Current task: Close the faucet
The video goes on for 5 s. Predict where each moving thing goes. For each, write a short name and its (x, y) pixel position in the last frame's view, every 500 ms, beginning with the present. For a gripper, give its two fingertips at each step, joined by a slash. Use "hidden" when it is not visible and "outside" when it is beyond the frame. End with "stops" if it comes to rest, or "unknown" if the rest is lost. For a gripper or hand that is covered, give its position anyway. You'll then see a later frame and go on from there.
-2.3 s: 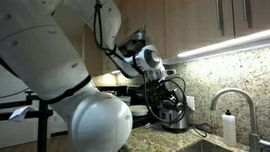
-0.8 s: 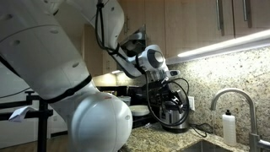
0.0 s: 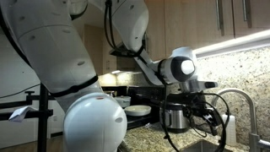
gripper: (213, 134)/(193, 127) (248, 140)/(219, 130) (248, 140)/(219, 130) (248, 140)/(219, 130) (248, 138)/(224, 130) (245, 140)/(235, 137) (250, 131)/(250, 131) (262, 118)/(261, 118) outside outside (264, 134)/(264, 134)

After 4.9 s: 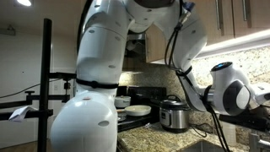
gripper: (268, 135)/(268, 135) outside outside outside outside outside outside outside outside outside outside

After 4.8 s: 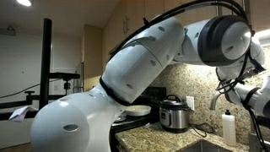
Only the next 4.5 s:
gripper: outside outside outside outside outside outside outside outside outside (260, 144)/(260, 144)

